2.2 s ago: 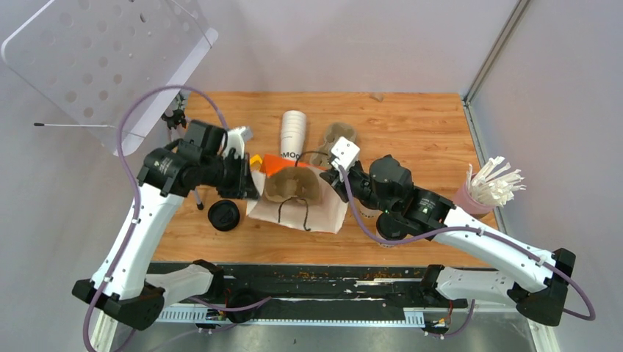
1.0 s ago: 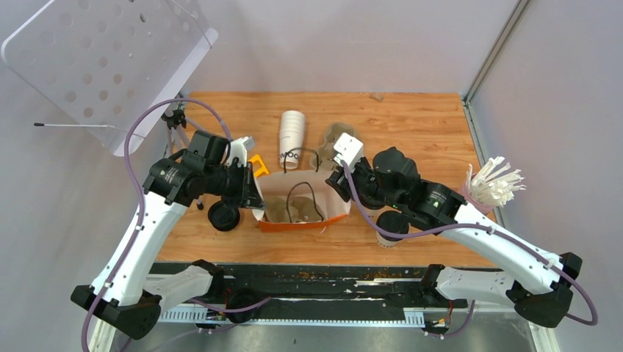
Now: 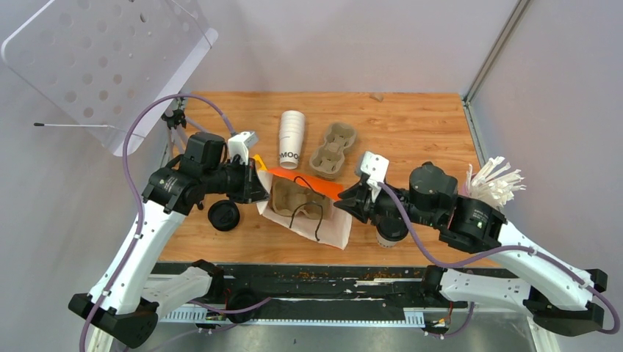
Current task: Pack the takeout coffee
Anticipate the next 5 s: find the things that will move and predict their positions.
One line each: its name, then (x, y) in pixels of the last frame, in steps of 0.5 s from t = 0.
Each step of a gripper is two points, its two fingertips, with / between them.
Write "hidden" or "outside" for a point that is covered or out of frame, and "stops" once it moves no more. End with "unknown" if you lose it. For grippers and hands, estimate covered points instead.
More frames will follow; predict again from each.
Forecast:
robot's right gripper: (334, 203)/(336, 197) (321, 217)/(323, 211) (309, 214)/(310, 207) (295, 218)/(295, 210) (292, 219)/(291, 209) (285, 214)/(284, 205) (288, 204)/(288, 196) (288, 212)/(286, 200) (279, 214)/(277, 200) (273, 208)/(272, 199) (274, 203)/(274, 196)

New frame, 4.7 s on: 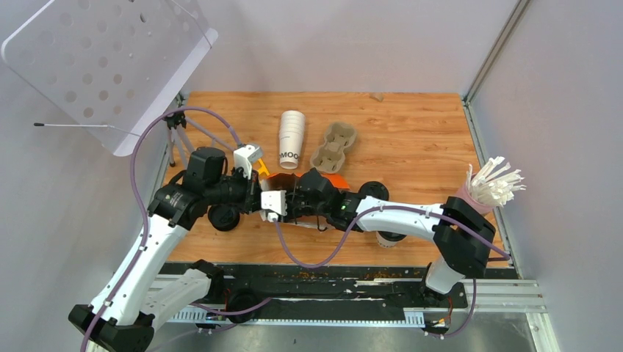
robot's left gripper: (272, 204)/(272, 204) (271, 204)/(271, 204) (271, 204)/(271, 204) (272, 204)/(272, 204) (271, 203)/(271, 203) (271, 202)/(271, 202) (271, 202)/(271, 202) (271, 202)/(271, 202) (270, 197)/(270, 197) (262, 195)/(271, 196) (254, 192)/(269, 193)
robot's right gripper: (272, 205)/(272, 197) (278, 203)/(279, 196) (284, 203)/(285, 194) (279, 204)/(280, 196) (281, 203)/(283, 194) (289, 201)/(290, 192) (290, 207)/(291, 194) (294, 200)/(294, 199) (288, 191)/(289, 183) (291, 191)/(294, 178) (291, 175)/(303, 153)

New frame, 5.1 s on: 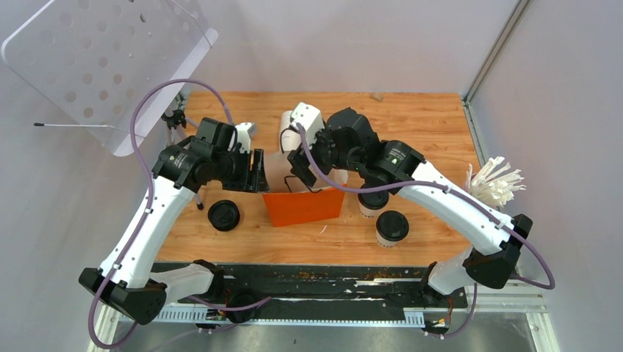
white coffee cup with black lid: (391, 229) (391, 229) (391, 229) (391, 229) (391, 229) (391, 229) (391, 229) (391, 229) (391, 227) (392, 214) (380, 184)
robot's left gripper: (251, 188)/(269, 189) (242, 176)/(270, 178) (242, 175)/(269, 177) (243, 182)/(269, 184) (245, 189)/(271, 191) (246, 189)/(272, 191) (246, 189)/(272, 191) (246, 189)/(272, 191) (246, 189)/(272, 192) (246, 187)/(271, 190) (245, 176)/(267, 175)
robot's right gripper: (293, 169)/(308, 147) (320, 154)/(346, 139) (363, 183)/(395, 180) (378, 207)/(407, 211) (373, 224)/(404, 224) (381, 223)/(413, 224) (380, 223)/(410, 223) (379, 223)/(409, 222) (380, 223)/(407, 223) (383, 221)/(409, 220) (385, 171)/(414, 167)

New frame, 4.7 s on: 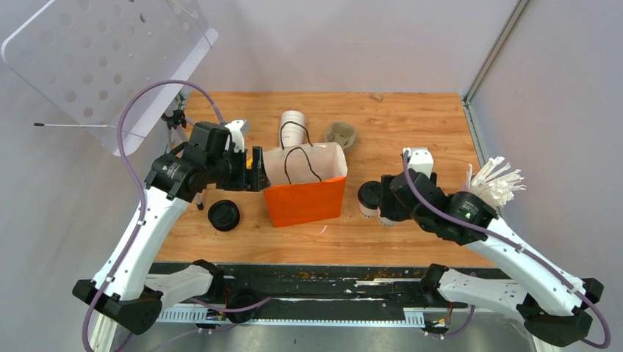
orange paper bag: (305, 184) (304, 184) (303, 185) (303, 187) (307, 193) (301, 202) (297, 207) (297, 209) (298, 210) stops
white coffee cup with black lid: (392, 207) (368, 161) (345, 144) (327, 171) (318, 197) (310, 209) (310, 209) (309, 208) (308, 209) stops
robot's left gripper: (245, 183)/(269, 184) (246, 171)/(265, 169) (251, 175)/(267, 174) (264, 177)/(264, 177) (269, 185)/(269, 185) (261, 191)/(271, 194) (245, 194)/(261, 198) (251, 201)/(253, 201) (258, 206)/(258, 206) (254, 206)/(263, 210) (242, 205)/(257, 210)
robot's right gripper: (384, 202)/(411, 200) (375, 146)/(404, 137) (334, 144)/(359, 130) (324, 181)/(340, 160) (325, 208)/(331, 180) (316, 225)/(315, 196) (315, 229)/(313, 200) (313, 230)/(311, 202) (298, 225)/(296, 197) (303, 227)/(299, 200) (308, 233)/(304, 206)

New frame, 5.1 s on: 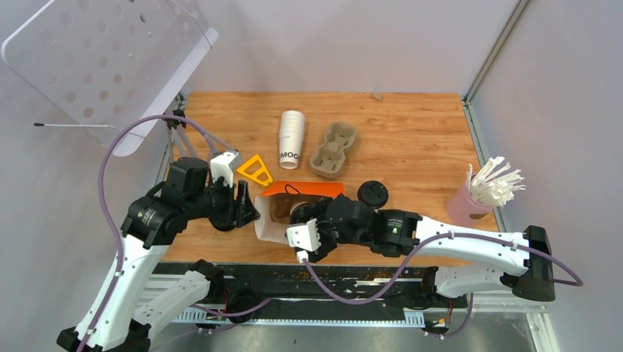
white coffee cup with black lid: (306, 214) (300, 213) (295, 212) (290, 212) (287, 214) (290, 213) (291, 212) (292, 212) (294, 211) (290, 207) (289, 207)
robot's left gripper: (244, 210)/(260, 215) (258, 217)/(258, 217) (260, 220)/(260, 220) stops
robot's right gripper: (309, 236)/(305, 209) (303, 236)/(298, 210) (297, 237)/(290, 212) (295, 232)/(288, 208) (294, 230)/(286, 207) (297, 224)/(289, 201) (301, 235)/(291, 211) (304, 227)/(293, 206) (303, 227)/(294, 204) (299, 223)/(292, 200) (294, 221)/(288, 198)

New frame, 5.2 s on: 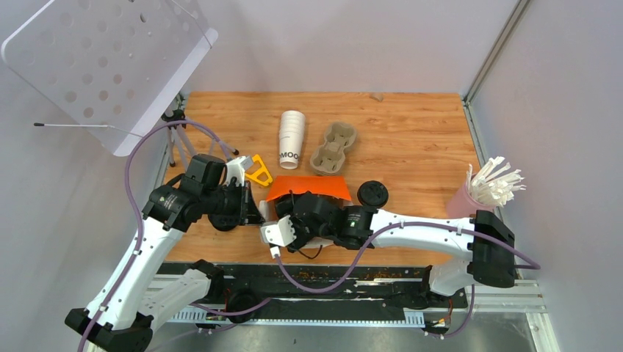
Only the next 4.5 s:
robot's right gripper: (295, 222)/(289, 198) (296, 223)/(289, 200) (295, 222)/(289, 200) (295, 221)/(289, 199) (295, 220)/(291, 198) (296, 221)/(291, 195) (297, 224)/(291, 195) (299, 224)/(293, 195) (297, 221)/(293, 191) (295, 209)/(294, 205)

